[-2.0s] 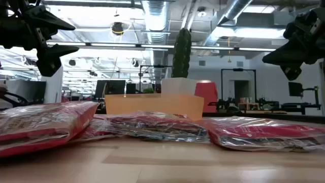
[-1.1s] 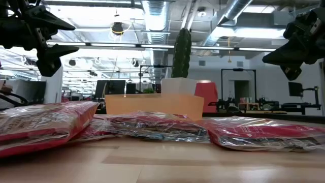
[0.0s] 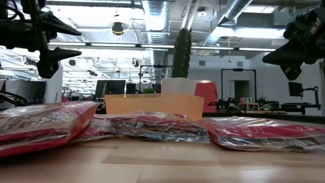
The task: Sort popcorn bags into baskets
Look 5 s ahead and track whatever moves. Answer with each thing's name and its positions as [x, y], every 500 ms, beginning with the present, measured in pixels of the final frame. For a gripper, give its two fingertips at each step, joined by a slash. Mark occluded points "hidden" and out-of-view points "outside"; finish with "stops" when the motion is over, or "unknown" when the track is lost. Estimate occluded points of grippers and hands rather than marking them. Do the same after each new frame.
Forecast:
robot's left gripper: [81, 51]/[79, 34] [82, 55]/[83, 40] [81, 59]/[83, 45] [80, 13]/outside outside [77, 43]/[83, 31] [67, 72]/[75, 64] [65, 91]/[70, 86] [56, 111]/[56, 107] [44, 121]/[48, 115] [36, 122]/[36, 122]
robot's right gripper: [263, 60]/[262, 62] [263, 60]/[262, 62] [263, 60]/[262, 62] [262, 57]/[262, 60] [256, 41]/[256, 43] [256, 35]/[256, 37] [257, 35]/[257, 38] [256, 40]/[256, 45] [256, 44]/[256, 48] [257, 47]/[256, 51] [257, 48]/[257, 52]

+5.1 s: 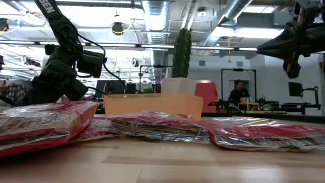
red popcorn bag: hidden [37, 97] [74, 65] [143, 51] [163, 70] [168, 99] [165, 114] stops
robot's left gripper: [36, 121]/[36, 121] [65, 102]/[65, 102] [95, 65]/[95, 65] [152, 35]/[152, 35] [161, 63]/[161, 63] [169, 90]/[169, 89] [173, 85]/[182, 74] [149, 29]/[155, 8] [90, 20]/outside [80, 47]/[91, 28] [81, 92]/[95, 81]
robot's right gripper: [257, 48]/[257, 52] [257, 52]/[257, 55] [258, 55]/[258, 59] [258, 55]/[258, 59] [257, 59]/[257, 62] [257, 60]/[258, 63] [257, 60]/[258, 64] [258, 62]/[258, 65] [258, 64]/[258, 68] [258, 75]/[259, 78] [260, 86]/[262, 89]

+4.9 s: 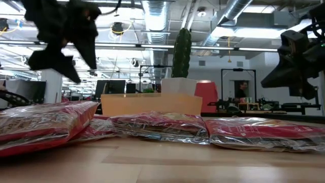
red popcorn bag: [106, 121] [106, 121] [106, 121] [107, 114] [109, 106] [110, 92] [114, 77] [124, 63] [131, 55] [137, 69] [149, 80]
red popcorn bag: [157, 128] [157, 128] [157, 128] [166, 128] [174, 128] stops
red popcorn bag: [266, 135] [266, 135] [266, 135] [271, 135] [275, 136] stops
robot's left gripper: [84, 83]/[96, 70] [63, 116]/[79, 108] [64, 129]/[79, 119] [75, 131]/[75, 131] [91, 99]/[91, 99] [104, 60]/[104, 60] [106, 40]/[106, 40] [124, 19]/[124, 19] [134, 31]/[134, 31] [136, 38]/[136, 38] [151, 56]/[151, 56]

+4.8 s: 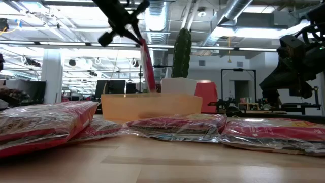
red popcorn bag: [149, 72] [149, 91] [134, 97] [124, 101] [124, 101] [126, 101] [129, 104] [133, 106] stops
robot's left gripper: [145, 45]/[145, 45] [155, 69]/[155, 69] [126, 65]/[129, 64] [116, 68]/[119, 67] [113, 73]/[120, 71] [113, 89]/[126, 86] [116, 95]/[124, 93] [120, 94]/[120, 94] [142, 47]/[142, 47] outside [123, 37]/[133, 20]
robot's right gripper: [259, 87]/[260, 89] [259, 87]/[260, 89] [259, 87]/[260, 89] [259, 87]/[260, 89] [259, 87]/[260, 89] [259, 87]/[260, 89] [259, 87]/[260, 89] [259, 87]/[260, 89] [254, 71]/[254, 73] [275, 95]/[275, 96] [276, 100]/[275, 101]

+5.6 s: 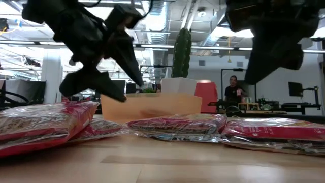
red popcorn bag: [176, 128] [183, 125] [190, 123] [195, 109] [181, 53] [155, 48] [142, 79] [147, 93] [151, 107] stops
red popcorn bag: [39, 128] [38, 128] [37, 128] [34, 129] [28, 131] stops
robot's left gripper: [130, 98]/[144, 83] [154, 130]/[171, 116] [171, 129]/[181, 119] [174, 117]/[174, 117] [175, 48]/[175, 48] [137, 50]/[137, 50] [133, 79]/[133, 79] [128, 93]/[132, 92] [104, 64]/[112, 54] [141, 44]/[150, 24] [161, 109]/[178, 89]
robot's right gripper: [245, 85]/[245, 86] [230, 135]/[230, 135] [219, 131]/[219, 131] [252, 118]/[252, 118] [281, 62]/[282, 63] [276, 69]/[277, 70] [276, 79]/[277, 79] [277, 79]/[278, 79] [291, 73]/[292, 74] outside outside

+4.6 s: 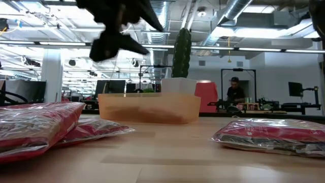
red popcorn bag: [275, 137] [275, 137] [233, 129] [208, 124] [212, 124] [204, 100] [193, 62] [180, 54] [174, 73] [172, 91] [168, 97]
robot's left gripper: [152, 52]/[163, 30] [159, 123]/[176, 105] [169, 132]/[188, 112] [170, 132]/[187, 112] [177, 125]/[177, 125] [185, 71]/[185, 71] outside [181, 5]/[181, 5] [174, 41]/[174, 41] [177, 70]/[177, 70] [155, 65]/[161, 56]
robot's right gripper: outside outside [298, 151]/[299, 151] [195, 113]/[196, 114] [251, 78]/[252, 79] [258, 51]/[258, 52] [262, 29]/[263, 30] [262, 33]/[263, 33] [268, 36]/[268, 36] [273, 33]/[273, 34] [273, 27]/[273, 29]

